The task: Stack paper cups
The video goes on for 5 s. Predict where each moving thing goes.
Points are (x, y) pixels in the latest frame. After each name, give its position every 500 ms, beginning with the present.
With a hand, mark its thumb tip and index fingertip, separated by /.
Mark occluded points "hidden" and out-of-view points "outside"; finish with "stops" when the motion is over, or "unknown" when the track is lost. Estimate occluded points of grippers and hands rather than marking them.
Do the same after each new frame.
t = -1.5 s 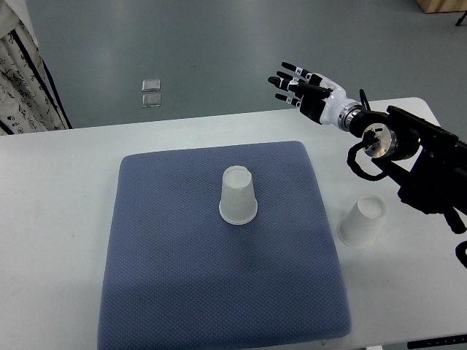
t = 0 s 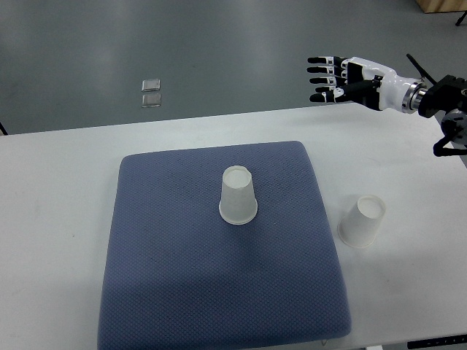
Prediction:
white paper cup: (362, 222) (362, 222) (362, 222) (362, 222) (362, 222) (361, 218) (346, 191) (285, 129) (232, 157) (235, 168) (238, 185)
five-fingered robot hand: (310, 98)/(308, 60) (375, 180)/(339, 135) (389, 210)/(349, 168) (381, 223)/(343, 183) (374, 229)/(340, 198) (372, 226)/(344, 204) (357, 198)/(331, 179) (301, 134)/(267, 115) (243, 162)/(211, 148) (248, 172)/(208, 154) (252, 184)/(201, 154)

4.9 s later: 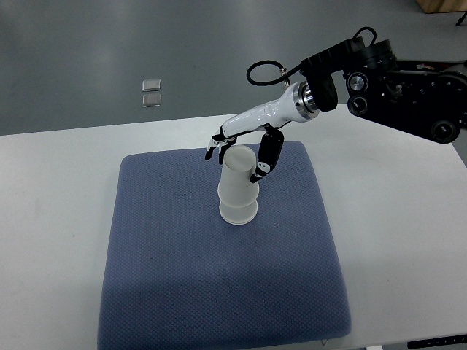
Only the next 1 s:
white paper cup: (239, 176) (238, 191) (239, 192)
five-fingered robot hand: (252, 180)/(207, 158) (251, 146)/(216, 103) (265, 116)/(263, 89)

